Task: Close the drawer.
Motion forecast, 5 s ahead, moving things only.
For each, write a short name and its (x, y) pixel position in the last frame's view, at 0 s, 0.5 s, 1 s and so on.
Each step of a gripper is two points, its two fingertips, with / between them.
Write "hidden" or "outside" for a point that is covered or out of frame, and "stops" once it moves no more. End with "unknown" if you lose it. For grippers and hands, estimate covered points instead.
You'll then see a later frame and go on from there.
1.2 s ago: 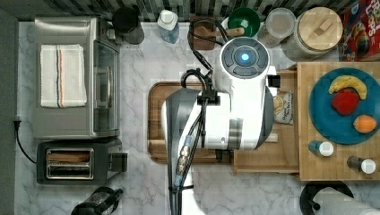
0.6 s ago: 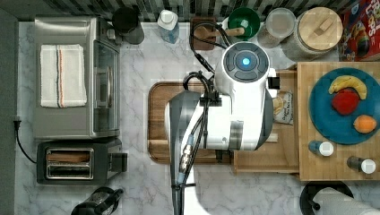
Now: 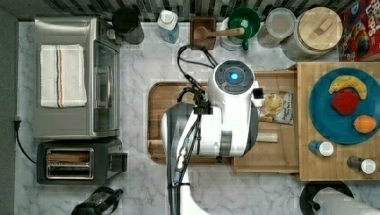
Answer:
wooden drawer with black handle: (264, 121) (264, 121) (264, 121) (264, 121) (266, 121) (269, 121) (277, 121) (287, 121) (307, 121) (322, 121) (322, 121)
bag of potato chips: (267, 106) (267, 106) (267, 106) (267, 106) (269, 106) (272, 106) (280, 106) (290, 106) (302, 106) hidden hidden
cream wrapped snack bar: (261, 137) (261, 137) (261, 137) (261, 137) (262, 137) (266, 137) (273, 137) (284, 137) (296, 137) hidden hidden
gripper: (228, 120)/(206, 105) (211, 123)/(192, 113) (189, 126)/(183, 125) (190, 112)/(186, 112) (209, 119)/(203, 120) (225, 116)/(220, 116) (228, 112)/(224, 113) (243, 112)/(238, 113) (267, 113)/(262, 114) (281, 111)/(277, 112) (280, 108)/(275, 109)

